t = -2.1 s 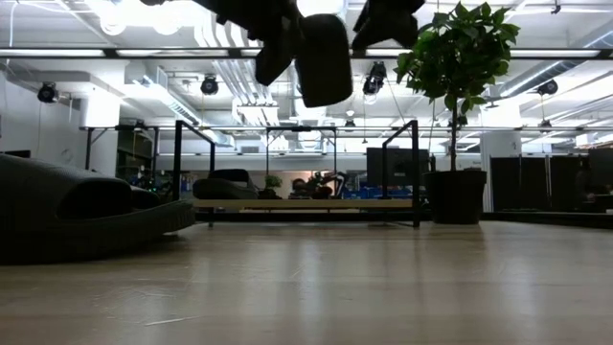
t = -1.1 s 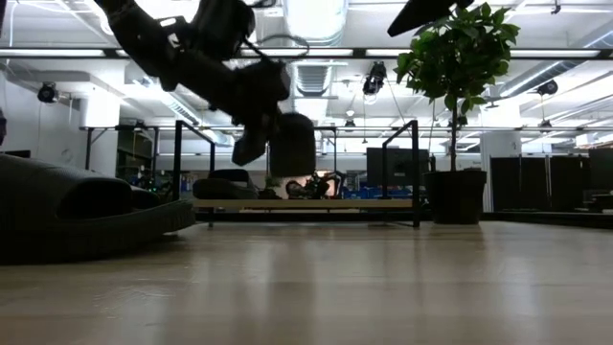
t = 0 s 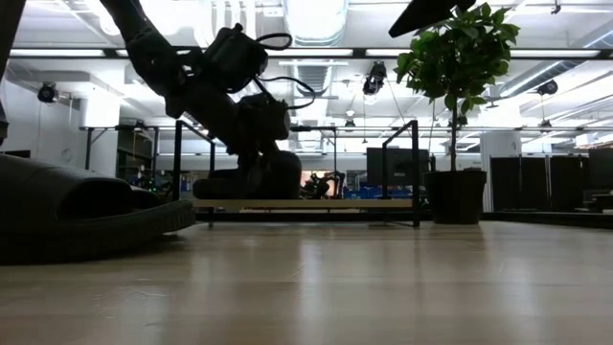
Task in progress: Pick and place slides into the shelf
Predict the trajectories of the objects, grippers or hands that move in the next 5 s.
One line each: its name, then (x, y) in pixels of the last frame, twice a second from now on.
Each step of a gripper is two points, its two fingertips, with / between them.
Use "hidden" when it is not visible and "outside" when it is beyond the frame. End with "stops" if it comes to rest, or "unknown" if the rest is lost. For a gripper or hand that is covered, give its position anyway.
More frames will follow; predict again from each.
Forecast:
robot's left gripper: (279, 159)/(277, 173) (275, 163)/(274, 175) (268, 158)/(267, 168) (271, 139)/(272, 150) (271, 159)/(270, 171) (269, 162)/(268, 174) (268, 160)/(268, 171) (267, 164)/(267, 172) (268, 167)/(268, 167) (269, 163)/(269, 163) (270, 155)/(270, 155)
robot's right gripper: (390, 36)/(392, 32) (389, 35)/(392, 32) (387, 33)/(390, 30) (388, 34)/(391, 31) (393, 26)/(395, 23) stops

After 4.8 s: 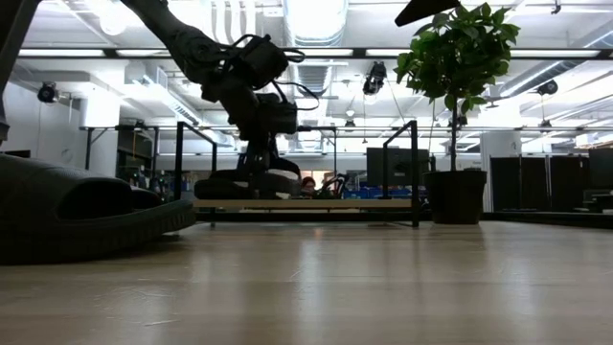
robot's left gripper: (271, 156)/(271, 156) (268, 160)/(268, 160) (266, 164)/(266, 164) (265, 161)/(264, 168) (266, 143)/(267, 152) (262, 58)/(261, 55) (198, 20)/(197, 10) (178, 51)/(177, 38) (127, 117)/(137, 98) (88, 158)/(104, 144) (91, 167)/(106, 153)
robot's right gripper: (396, 25)/(398, 23) (396, 25)/(398, 23) (396, 25)/(398, 23) (396, 23)/(398, 21) (397, 22)/(398, 20) (408, 9)/(406, 7) outside outside outside outside outside

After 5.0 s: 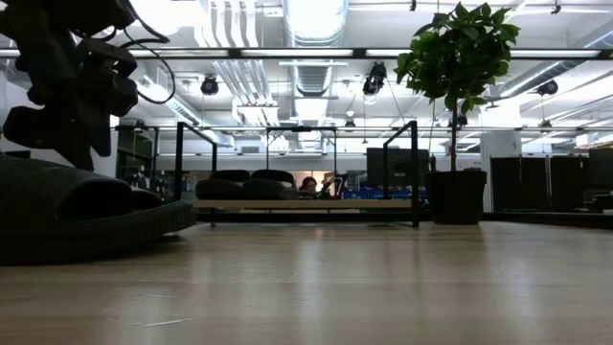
black slide sandal: (107, 208) (113, 208) (118, 208) (131, 181) (157, 119) (206, 78) (233, 64) (239, 56) (243, 50) (245, 46) (251, 37)
robot's left gripper: (91, 167)/(106, 153) (114, 189)/(128, 170) (124, 196)/(131, 185) (145, 157)/(145, 157) (169, 89)/(169, 89) (219, 40)/(219, 40) (246, 30)/(246, 30) (247, 18)/(247, 18) (248, 13)/(248, 13) (248, 8)/(248, 8) (255, 3)/outside
robot's right gripper: outside outside outside outside (405, 1)/outside (399, 11)/outside (355, 37)/(346, 1) (325, 36)/(314, 0) (321, 44)/(308, 10) (316, 32)/(313, 25) (319, 29)/(317, 24)

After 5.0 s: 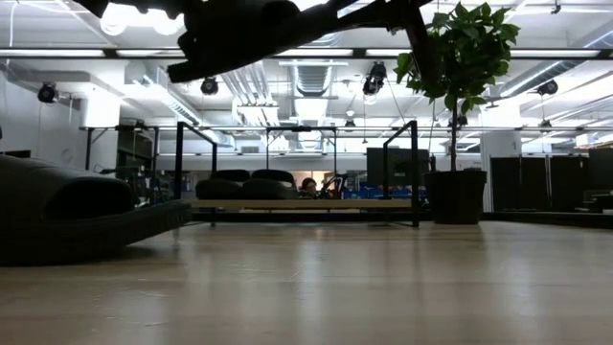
black slide sandal: (251, 37) (265, 17) (322, 32) (345, 48) (361, 76) (363, 115) (364, 142) (370, 160) (375, 169) (378, 176) (381, 179)
robot's left gripper: (255, 3)/outside outside outside (222, 7)/(225, 3) (225, 28)/(229, 28) (217, 35)/(222, 36) (215, 36)/(221, 37) (214, 37)/(219, 39) (213, 44)/(218, 47) stops
robot's right gripper: (319, 29)/(317, 24) (330, 14)/(329, 9) (358, 4)/(359, 1) (374, 14)/(375, 12) (374, 57)/(375, 55) (379, 97)/(380, 95) (365, 128)/(365, 126) (377, 147)/(377, 145) (384, 160)/(385, 158) (389, 170)/(388, 168) (390, 183)/(389, 174)

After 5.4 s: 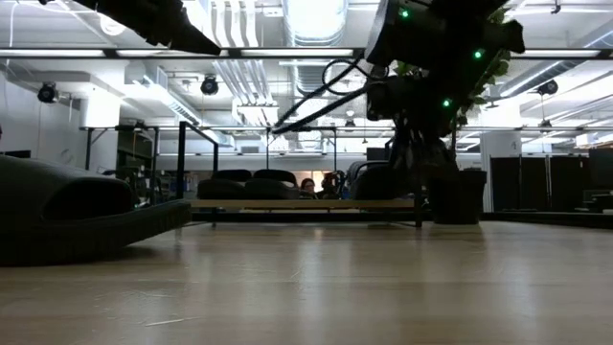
robot's left gripper: (209, 47)/(215, 49) (210, 47)/(216, 49) (212, 46)/(217, 47) (213, 45)/(218, 46) (216, 41)/(220, 41) (217, 38)/(221, 37) (218, 35)/(223, 34) (218, 34)/(223, 33) (220, 30)/(224, 28) (222, 25)/(226, 22) (223, 22)/(227, 19)
robot's right gripper: (391, 177)/(390, 163) (395, 161)/(393, 147) (387, 151)/(385, 137) (381, 136)/(380, 124) (370, 114)/(368, 103) (356, 93)/(357, 83) (355, 89)/(356, 80) stops

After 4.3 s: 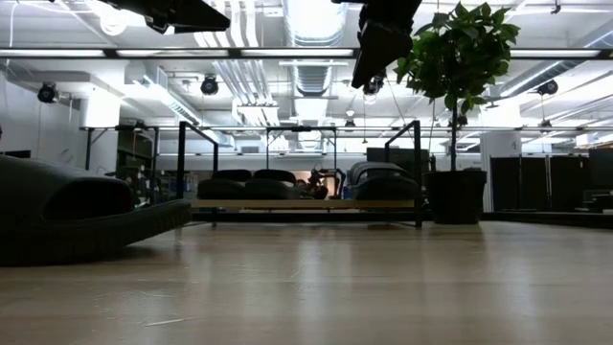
robot's left gripper: (222, 25)/(225, 23) (223, 24)/(227, 21) (224, 21)/(227, 18) (225, 21)/(228, 17) (225, 20)/(228, 17) (226, 16)/(229, 12) (228, 14)/(230, 9) (230, 7)/outside (215, 41)/(216, 19) (95, 108)/(111, 86) (9, 150)/(32, 133)
robot's right gripper: (354, 87)/(355, 78) (354, 87)/(355, 78) (354, 87)/(355, 78) (354, 87)/(355, 78) (354, 87)/(355, 78) (355, 85)/(356, 77) (357, 72)/(358, 65) (363, 29)/(365, 29) outside outside outside

